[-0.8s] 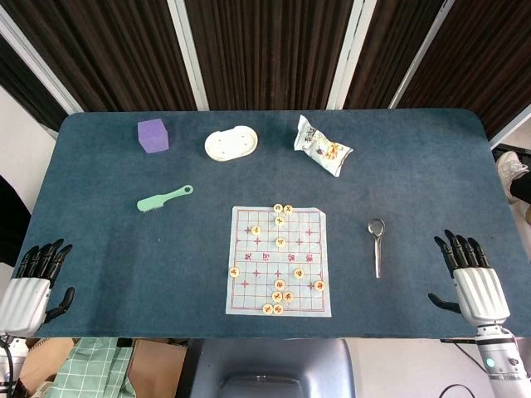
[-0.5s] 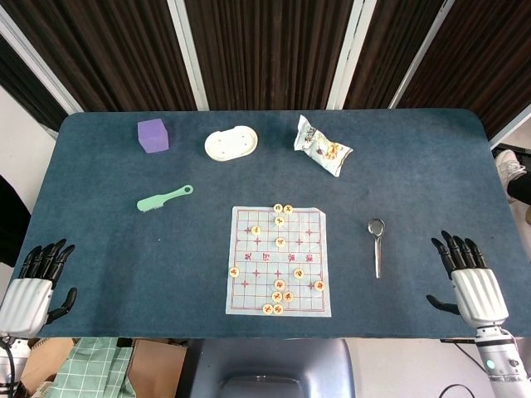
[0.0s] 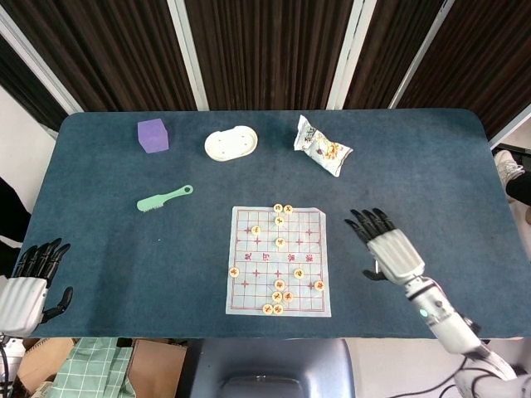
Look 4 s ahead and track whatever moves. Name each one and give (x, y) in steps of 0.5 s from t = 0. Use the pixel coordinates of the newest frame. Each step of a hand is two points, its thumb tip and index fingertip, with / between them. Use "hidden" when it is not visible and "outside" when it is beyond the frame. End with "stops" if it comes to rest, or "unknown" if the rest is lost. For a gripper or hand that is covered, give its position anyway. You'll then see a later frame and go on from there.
round wooden Chinese chess piece: (280, 242) (280, 242) (280, 242) (280, 242) (281, 241) (281, 234) stops
left robot hand: (70, 288)/(69, 245) (63, 286)/(59, 243) (58, 285)/(52, 241) (59, 285)/(53, 242) (57, 285)/(52, 242) (56, 285)/(50, 242) (55, 286)/(49, 242) (56, 286)/(50, 243) (58, 287)/(54, 244)
right robot hand: (363, 272)/(346, 220) (322, 259)/(309, 225) (290, 249)/(280, 230) (284, 249)/(275, 232) (282, 247)/(275, 231) (283, 240)/(276, 225) (283, 237)/(274, 220) (303, 245)/(290, 215) (334, 258)/(320, 214)

